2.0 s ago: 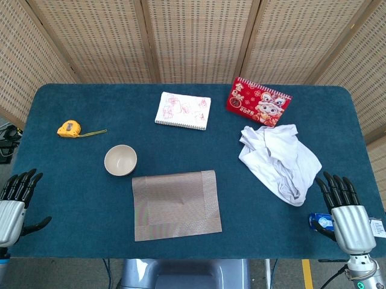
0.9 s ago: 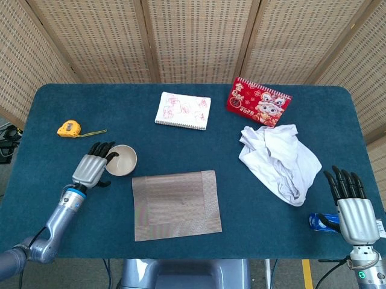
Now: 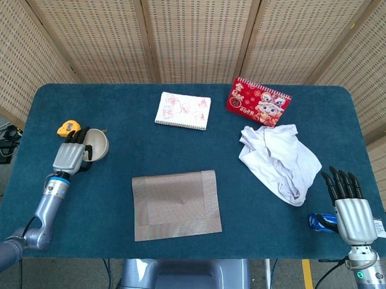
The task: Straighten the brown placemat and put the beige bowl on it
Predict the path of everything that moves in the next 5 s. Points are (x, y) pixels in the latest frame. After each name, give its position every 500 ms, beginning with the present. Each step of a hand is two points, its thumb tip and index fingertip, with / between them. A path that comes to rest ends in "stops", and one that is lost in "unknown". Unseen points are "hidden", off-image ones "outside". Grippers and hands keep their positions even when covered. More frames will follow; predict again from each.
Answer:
beige bowl: (93, 144) (75, 148) stops
brown placemat: (176, 205) (176, 205) (176, 205) (176, 205) (176, 205) (176, 205) (176, 205) (177, 204) (177, 203) (176, 202) (173, 195)
left robot hand: (90, 163)/(90, 158) (77, 167)/(77, 149) (87, 172)/(90, 140) (117, 216)/(126, 198) (130, 236)/(141, 224) (133, 241)/(143, 231) (136, 241)/(145, 232) (139, 238)/(144, 233) (140, 234)/(142, 232) (139, 228)/(142, 226) (130, 154)/(133, 148)

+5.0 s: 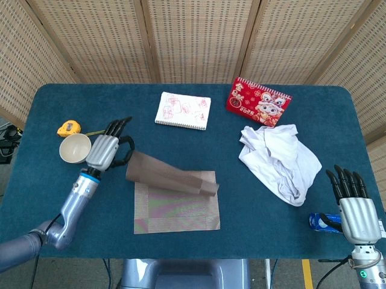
brown placemat: (173, 195) (175, 178) (176, 182) (176, 181) (176, 181) (176, 181) (176, 181) (176, 181) (176, 181) (177, 182) (182, 188)
left robot hand: (130, 154)/(133, 148) (133, 125)/(135, 120) (118, 120)/(105, 87) (90, 137)/(77, 98) (62, 172)/(45, 129) (59, 180)/(43, 136) (60, 180)/(46, 137) stops
right robot hand: (320, 214)/(327, 170) (322, 210)/(330, 167) (317, 212)/(321, 169) (290, 215)/(286, 180) (237, 218)/(230, 201) (206, 219)/(199, 206) (200, 217)/(194, 205) (197, 214)/(191, 202) (195, 210)/(189, 197) (198, 211)/(188, 196) (208, 215)/(195, 199)

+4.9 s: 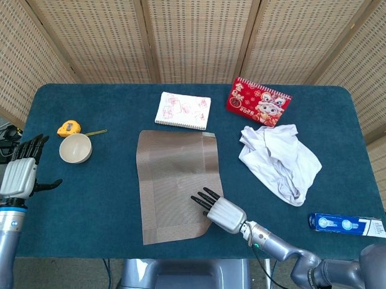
brown placemat: (180, 185) (190, 197) (204, 195) (216, 185) (217, 184) (217, 184) (217, 184) (217, 184) (218, 184) (220, 184) (221, 184)
left robot hand: (62, 180)/(48, 137) (63, 182)/(50, 138) (66, 182)/(54, 139) (66, 182)/(54, 139) (75, 183)/(69, 140) (107, 183)/(118, 145) (140, 185)/(157, 154) (152, 187)/(167, 165) (154, 185)/(166, 166) (155, 180)/(166, 167) (157, 177)/(166, 169)
right robot hand: (203, 213)/(192, 197) (225, 221)/(210, 207) (244, 211)/(226, 200) (252, 181)/(234, 170) (270, 181)/(248, 161) (299, 196)/(289, 157) (297, 210)/(298, 169) stops

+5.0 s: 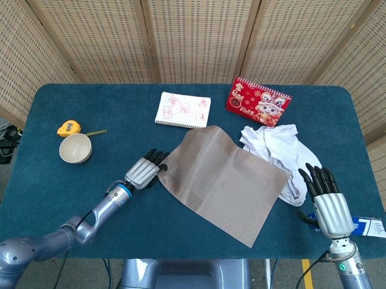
brown placemat: (221, 184) (221, 184) (215, 184) (204, 186) (190, 192) (182, 198) (183, 198) (182, 199) stops
left robot hand: (157, 177)/(166, 169) (156, 177)/(164, 170) (153, 176)/(158, 174) (143, 178)/(145, 179) (131, 195)/(133, 195) (130, 215)/(131, 214) (136, 220)/(138, 219) (131, 222)/(136, 218) (113, 215)/(131, 177) (72, 188)/(74, 148) (72, 175)/(72, 152)
right robot hand: (297, 213)/(299, 169) (297, 213)/(300, 169) (297, 213)/(299, 170) (296, 214)/(298, 171) (294, 216)/(297, 172) (293, 217)/(296, 174) (294, 216)/(297, 174) (293, 217)/(296, 174) (292, 218)/(295, 175) (291, 219)/(293, 176) (288, 219)/(289, 177)

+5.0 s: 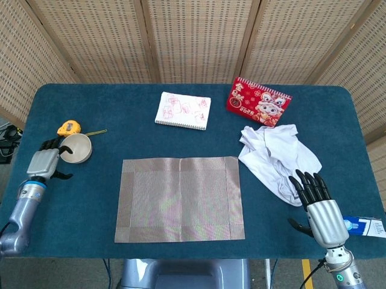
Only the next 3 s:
beige bowl: (75, 148) (78, 150) (84, 146) (124, 164) (161, 188) (173, 194) (174, 194)
left robot hand: (72, 175)/(72, 152) (82, 169)/(81, 162) (87, 165)/(85, 159) (120, 182)/(120, 178) (153, 205)/(153, 201) (163, 212)/(170, 204) (153, 206)/(173, 183)
right robot hand: (288, 219)/(289, 177) (290, 218)/(291, 176) (290, 218)/(291, 175) (291, 218)/(293, 175) (294, 217)/(297, 174) stops

